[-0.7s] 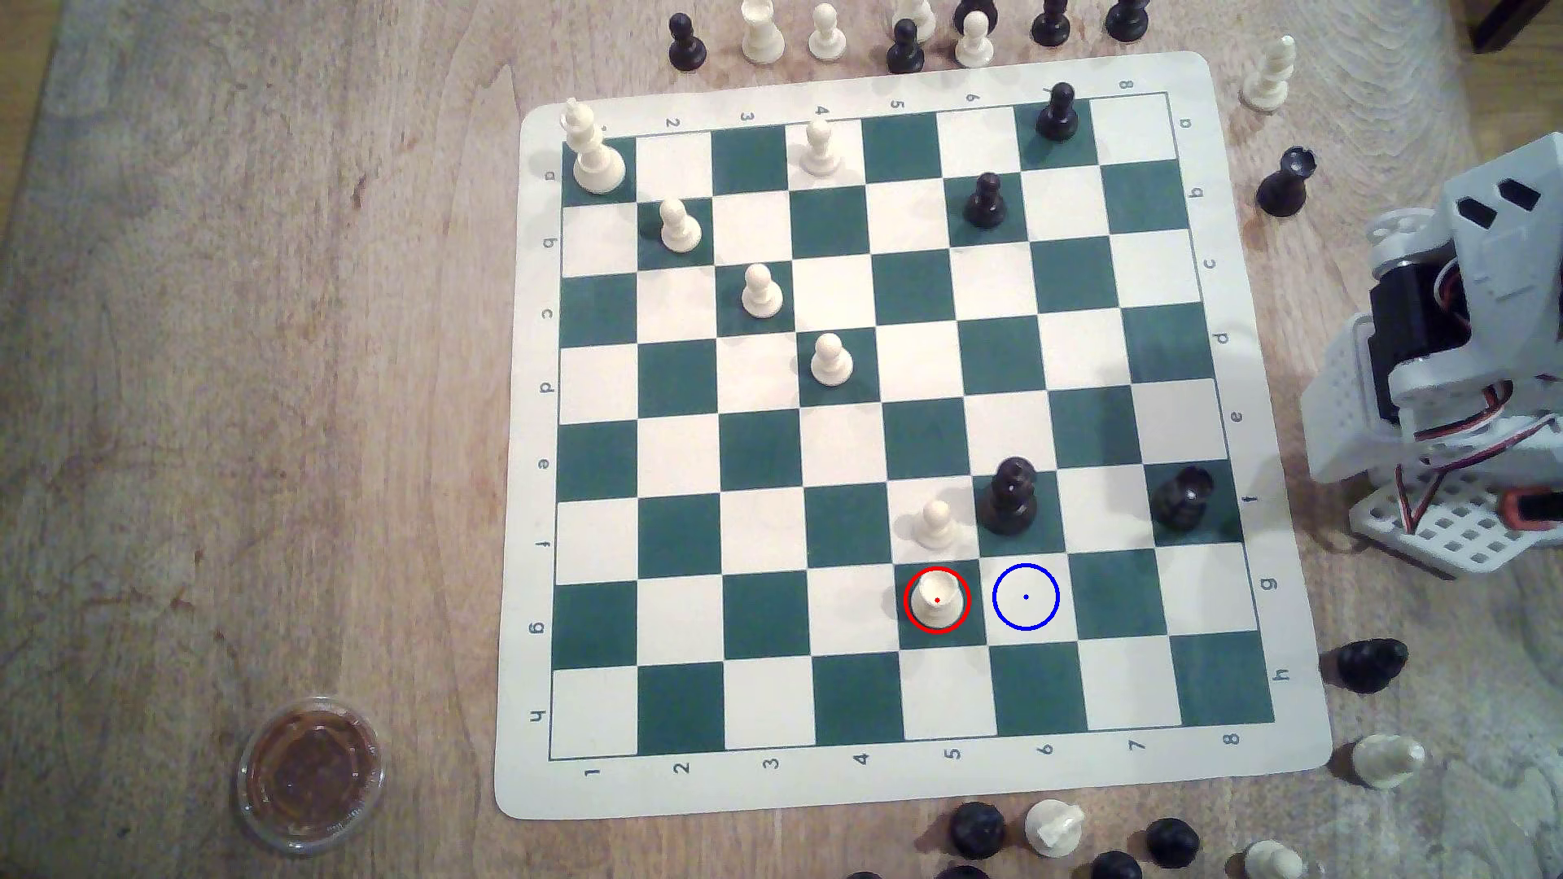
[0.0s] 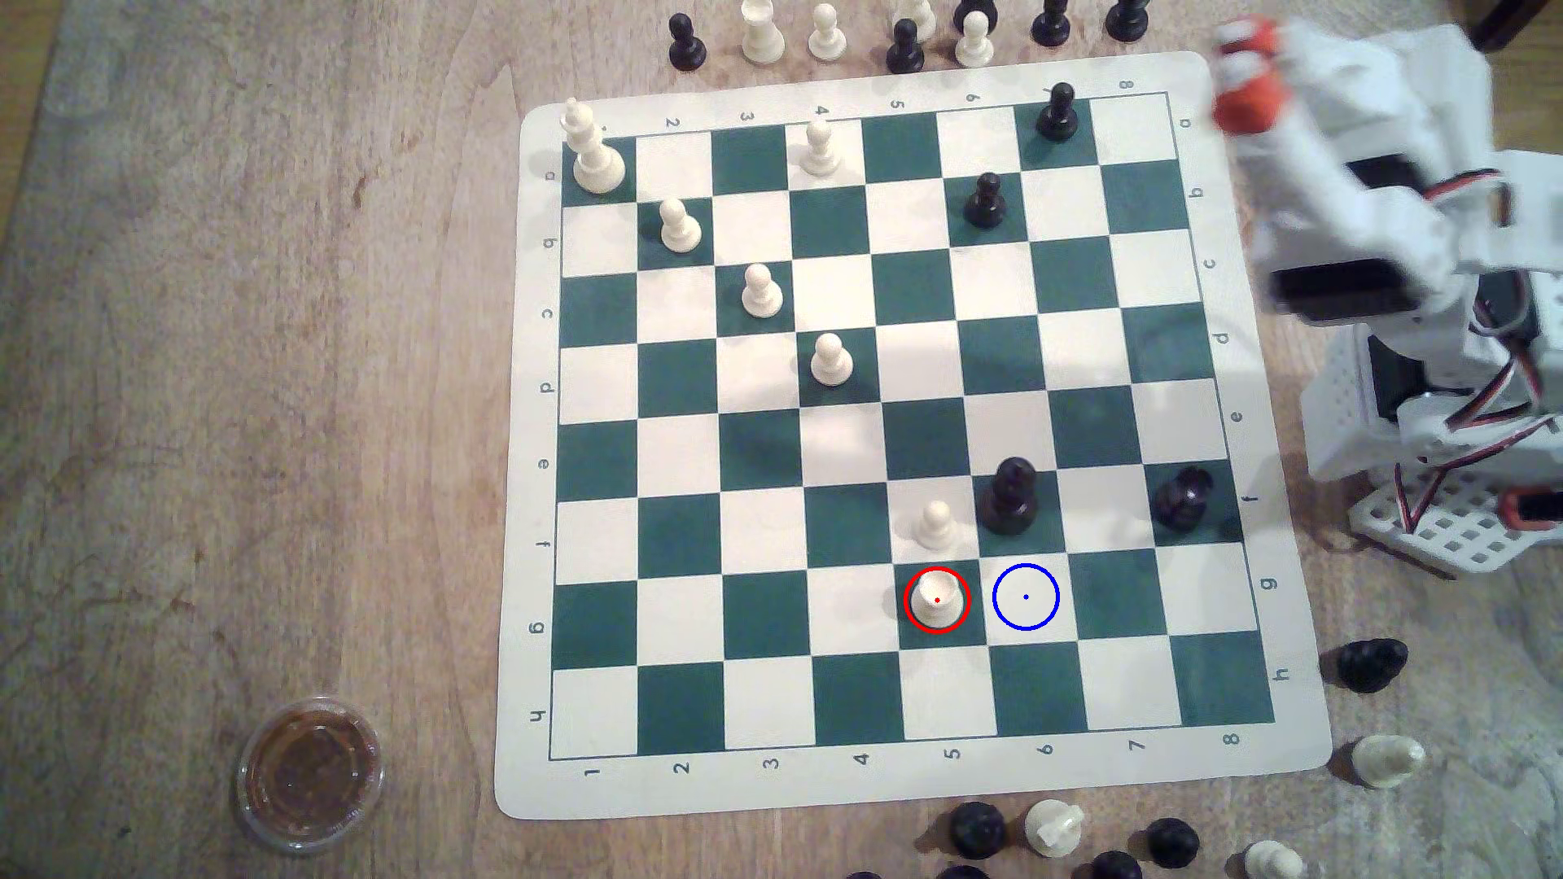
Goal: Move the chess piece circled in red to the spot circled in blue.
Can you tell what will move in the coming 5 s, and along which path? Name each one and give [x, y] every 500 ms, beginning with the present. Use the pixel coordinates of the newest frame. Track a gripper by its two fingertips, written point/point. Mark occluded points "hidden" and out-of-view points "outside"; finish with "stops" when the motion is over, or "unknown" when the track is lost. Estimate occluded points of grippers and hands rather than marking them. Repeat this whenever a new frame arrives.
white rook: [938, 598] [938, 598] [938, 598] [938, 598] [938, 598] [938, 598] [938, 598] [938, 598] [934, 599] [950, 606] [992, 616]
gripper: [1161, 52]/[1161, 53] [983, 222]/[983, 222] [1011, 452]/[1018, 472] [999, 532]/[1023, 574] [974, 571]/[996, 608] [958, 570]/[983, 614] [936, 571]/[960, 616] [927, 587]/[951, 628] [927, 589]/[942, 616] [942, 591]/[953, 611] [1009, 602]/[1023, 622]

